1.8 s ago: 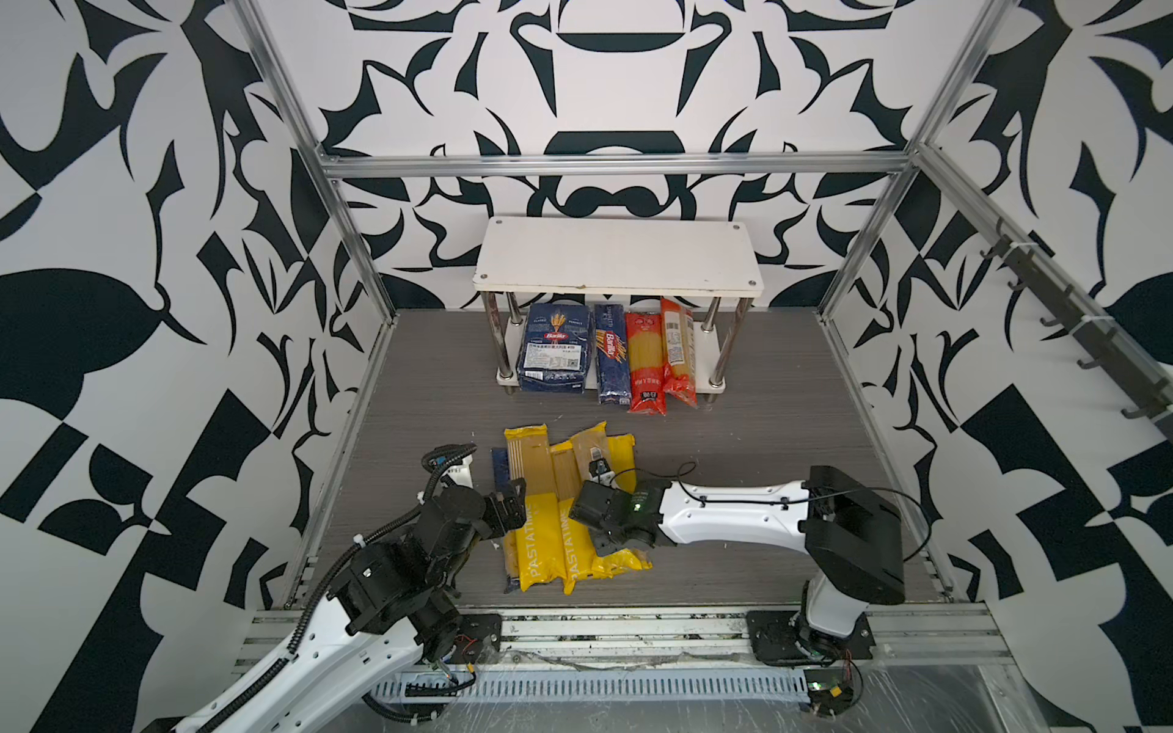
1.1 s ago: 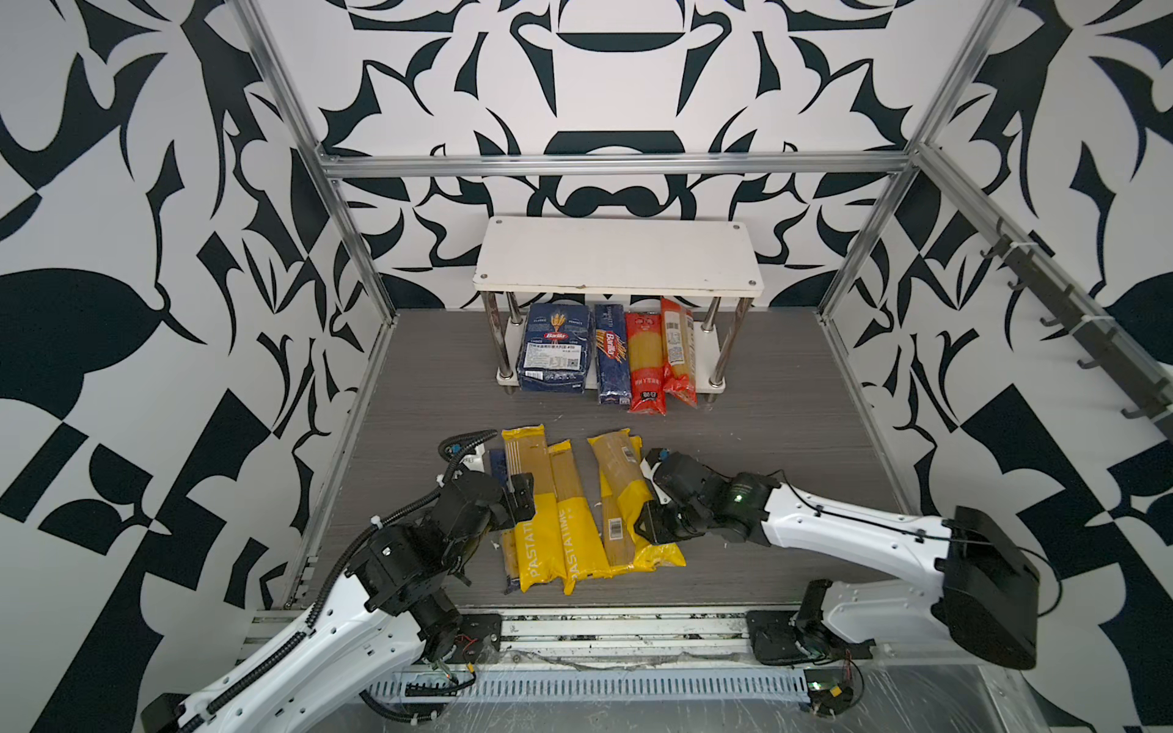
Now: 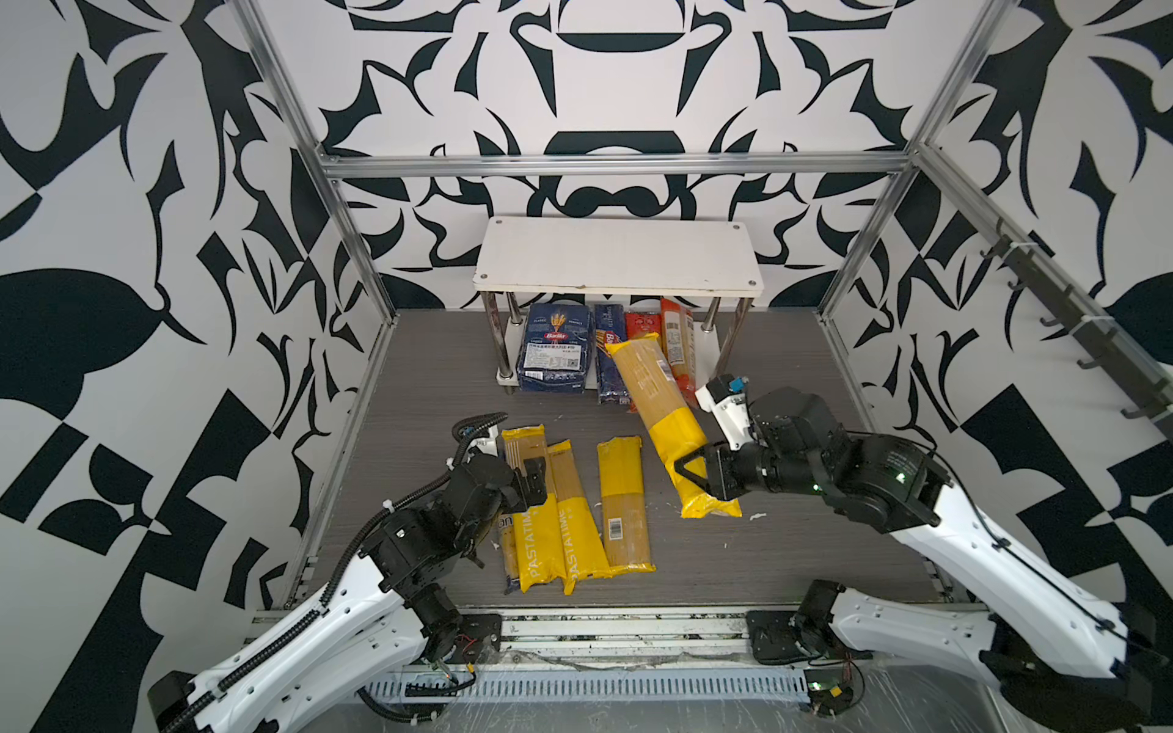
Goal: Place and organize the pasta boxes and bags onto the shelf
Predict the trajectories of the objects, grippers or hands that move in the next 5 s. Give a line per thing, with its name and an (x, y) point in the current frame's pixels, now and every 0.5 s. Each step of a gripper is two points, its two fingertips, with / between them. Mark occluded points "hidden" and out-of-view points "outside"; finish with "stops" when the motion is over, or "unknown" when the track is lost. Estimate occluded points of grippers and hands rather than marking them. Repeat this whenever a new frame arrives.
yellow spaghetti bag: (673, 425) (676, 334) (704, 237) (729, 242) (725, 253) stops
robot's right gripper: (675, 465)/(687, 461) (678, 377)/(691, 374) (696, 269)/(709, 270) (717, 266)/(730, 267) (718, 255)/(737, 257) (718, 236)/(760, 240) (724, 295)/(770, 299) (708, 380)/(751, 378) (692, 460)/(734, 455) (676, 496)/(716, 491) (646, 520)/(686, 511)

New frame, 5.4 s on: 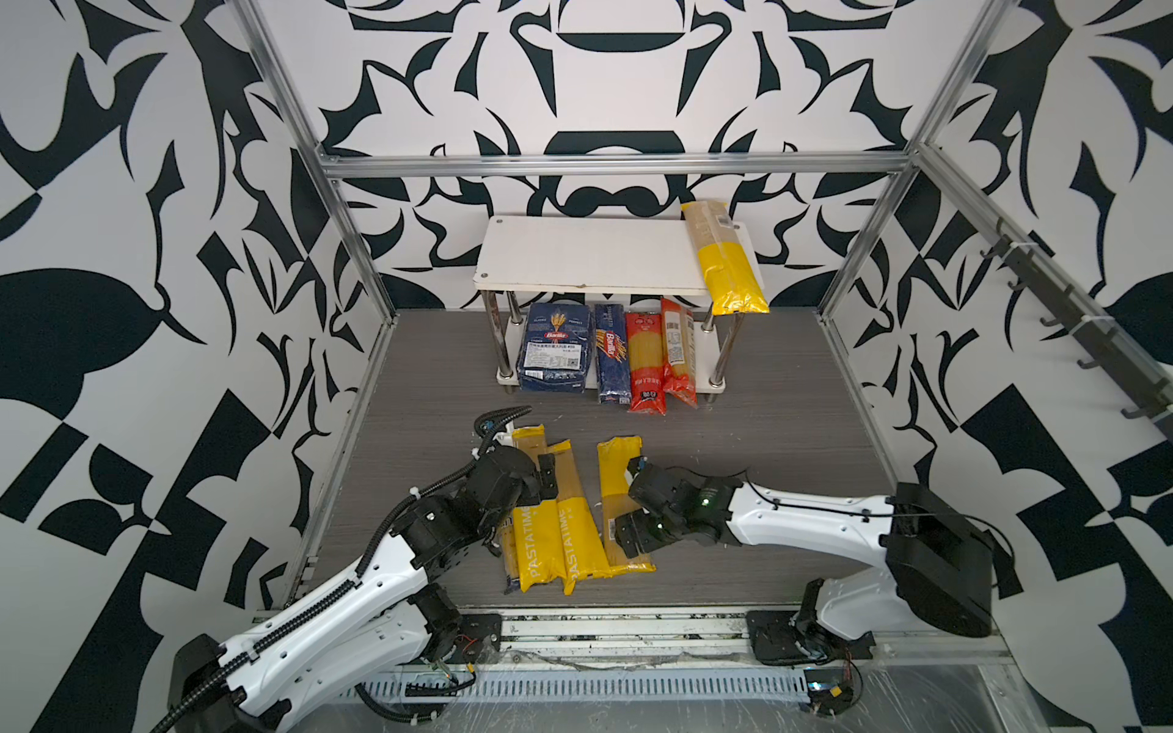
yellow spaghetti bag with barcode: (625, 504) (621, 504) (616, 504) (616, 504) (626, 504) (644, 506) (657, 504) (655, 469) (650, 413) (647, 357) (663, 246)
robot's right gripper: (617, 539)/(658, 524) (601, 542)/(643, 525) (604, 537)/(639, 523) (612, 527)/(631, 521) (616, 524)/(634, 521) (639, 527)/(656, 526) (653, 525)/(669, 525) (649, 495)/(664, 495) (643, 449)/(657, 449) (643, 382)/(656, 382) (654, 272)/(667, 277)

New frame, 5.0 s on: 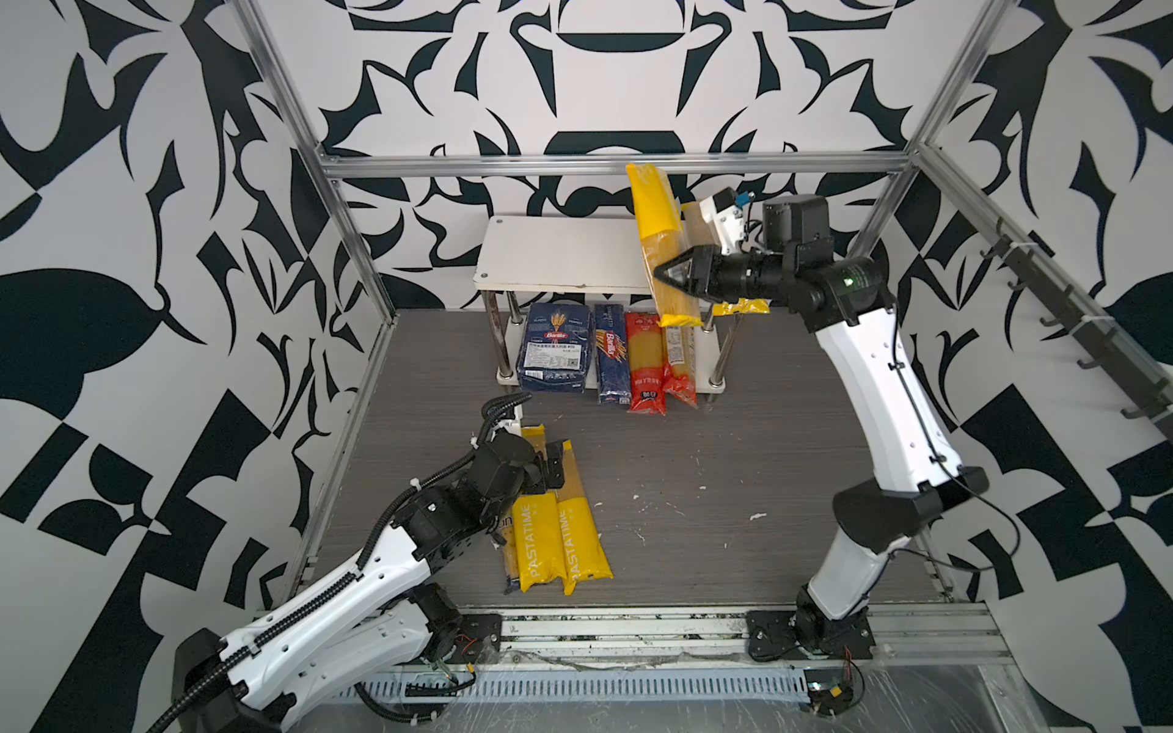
yellow spaghetti bag with barcode: (663, 246) (676, 231) (680, 229) (682, 231) (676, 237) (668, 245) stops
robot's left gripper: (510, 445)/(561, 445) (504, 441)/(555, 439) (503, 441)/(554, 439) (496, 441)/(547, 438) (485, 447)/(536, 443) (477, 451)/(530, 445) (471, 472)/(522, 462) (477, 491)/(526, 477) (494, 494)/(541, 482) (491, 504)/(535, 488) (488, 512)/(534, 496)
robot's right gripper: (654, 272)/(667, 277) (664, 249)/(677, 255) (670, 247)/(683, 253) (670, 248)/(684, 255) (666, 223)/(694, 237) (664, 219)/(691, 232) (621, 320)/(657, 315) (643, 425)/(681, 410) (659, 484)/(699, 471) stops

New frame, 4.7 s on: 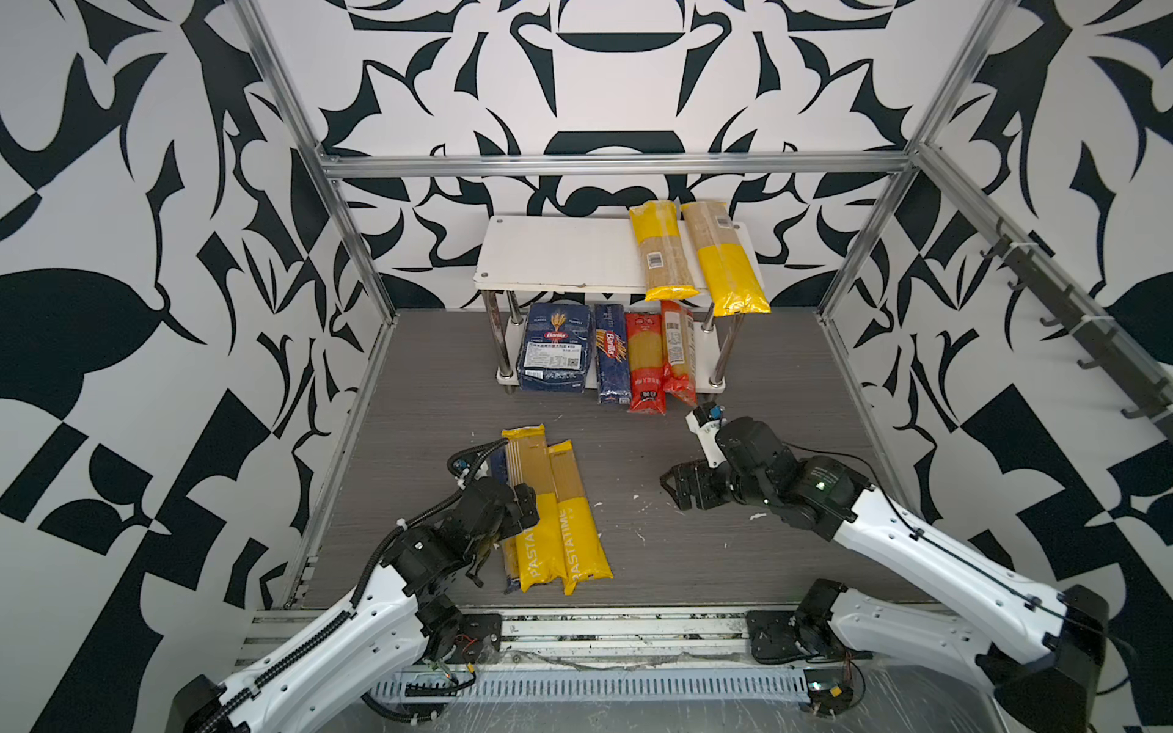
yellow spaghetti bag: (533, 508) (533, 508) (533, 508) (533, 508) (533, 508) (534, 508) (534, 509) (531, 500) (532, 476) (548, 422) (585, 335)
robot's left gripper: (488, 509)/(533, 493) (490, 518)/(537, 503) (504, 517)/(553, 507) (517, 515)/(567, 510) (518, 525)/(568, 521) (522, 525)/(555, 520) (527, 528)/(542, 525) (520, 526)/(534, 526) (523, 491)/(539, 490) (532, 446)/(548, 448) (571, 344)/(588, 348)
robot's right gripper: (662, 481)/(703, 470) (655, 476)/(697, 465) (656, 474)/(698, 462) (660, 467)/(703, 456) (660, 466)/(704, 456) (668, 467)/(712, 456) stops

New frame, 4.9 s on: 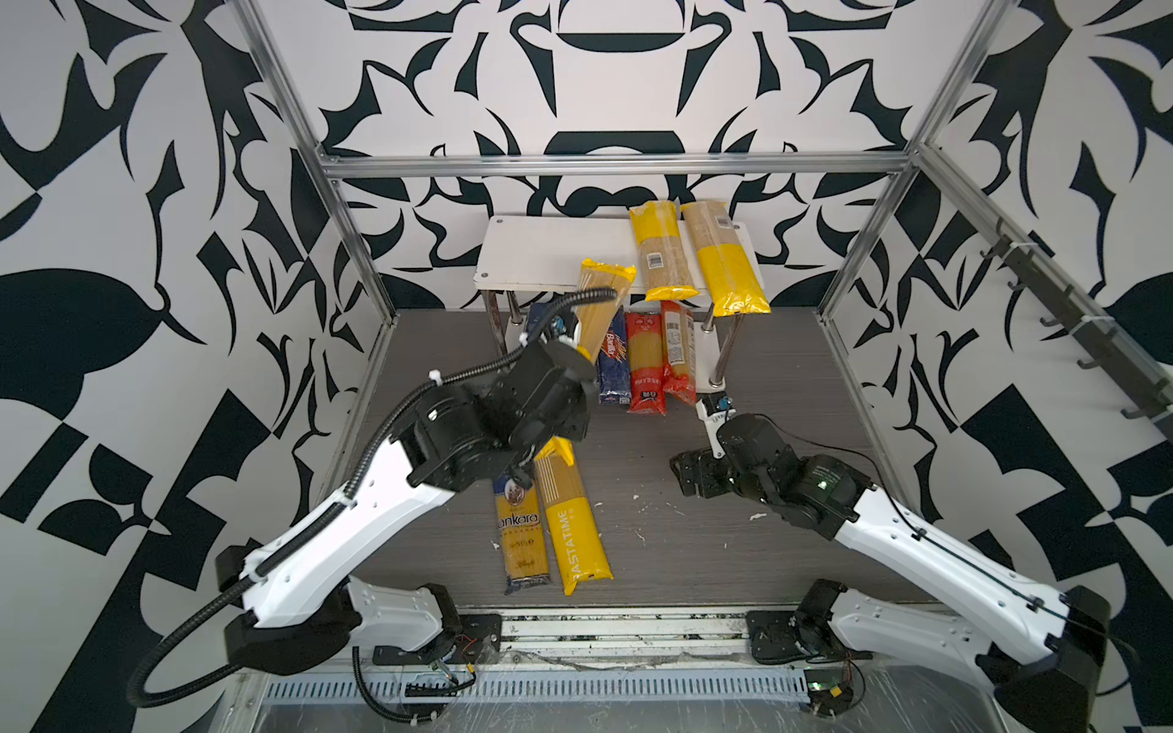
yellow spaghetti bag: (579, 361) (601, 262) (608, 217) (609, 230) (614, 257) stops
robot's left gripper: (562, 380)/(579, 385) (594, 264)/(610, 267) (593, 241)/(609, 240) (601, 228)/(629, 223) (599, 240)/(636, 236) (553, 286)/(612, 285) (480, 370)/(539, 368) (474, 453)/(527, 446) (486, 502)/(536, 493) (496, 540)/(547, 531) (495, 555)/(544, 541)
robot's right gripper: (671, 463)/(714, 452) (681, 461)/(726, 451) (687, 460)/(733, 450) (688, 459)/(735, 450) (691, 461)/(738, 452) (692, 462)/(740, 452) (667, 461)/(715, 449) (655, 457)/(703, 446) stops

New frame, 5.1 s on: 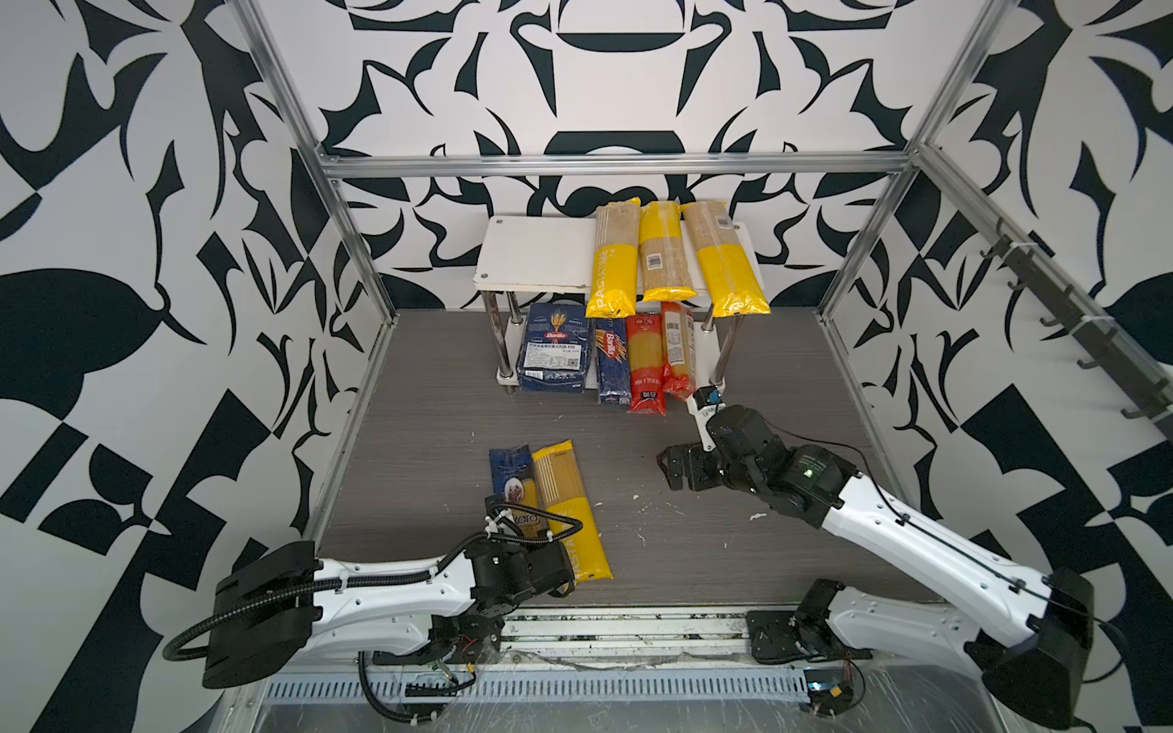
blue spaghetti bag: (519, 517) (518, 517) (516, 519) (513, 525) (505, 526) (502, 507) (506, 457) (525, 393) (544, 308) (585, 238) (557, 233)
robot's left gripper: (494, 555)/(544, 540) (493, 548)/(542, 535) (501, 542)/(527, 536) (504, 548)/(527, 541) (495, 544)/(516, 538) (496, 524)/(518, 519) (496, 477)/(520, 476) (518, 416)/(543, 419) (530, 320)/(555, 323) (562, 253)/(584, 256) (543, 248)/(563, 248)
robot's right gripper: (658, 460)/(705, 450) (660, 460)/(707, 450) (663, 460)/(710, 450) (666, 462)/(714, 452) (669, 461)/(717, 451) (667, 462)/(715, 452) (667, 461)/(715, 451) (670, 459)/(718, 449) (673, 455)/(721, 442) (684, 449)/(735, 438) (692, 439)/(745, 429)

